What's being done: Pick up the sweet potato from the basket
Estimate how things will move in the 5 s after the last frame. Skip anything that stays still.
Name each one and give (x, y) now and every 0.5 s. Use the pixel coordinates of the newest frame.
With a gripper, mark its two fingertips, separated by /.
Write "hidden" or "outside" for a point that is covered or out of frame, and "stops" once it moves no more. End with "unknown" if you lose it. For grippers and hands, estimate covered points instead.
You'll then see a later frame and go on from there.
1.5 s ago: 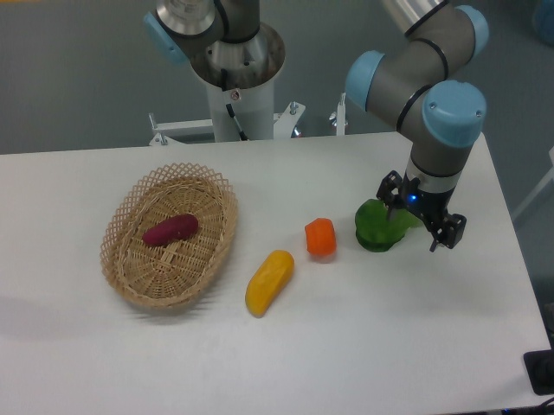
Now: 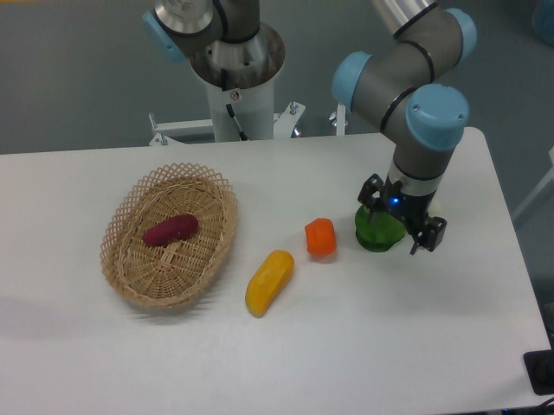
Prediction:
purple sweet potato: (171, 230) (171, 230) (171, 230) (171, 230) (171, 230) (171, 230) (190, 234) (214, 240) (277, 243) (361, 236) (407, 237)
gripper: (415, 247)/(375, 219) (367, 264)/(327, 235) (281, 255)/(245, 225) (214, 240)/(188, 206) (192, 237)/(167, 205) (183, 240)/(159, 208) (168, 226)/(168, 226) (188, 233)/(188, 233) (272, 241)/(270, 240) (367, 230)/(365, 230) (414, 238)/(413, 237)

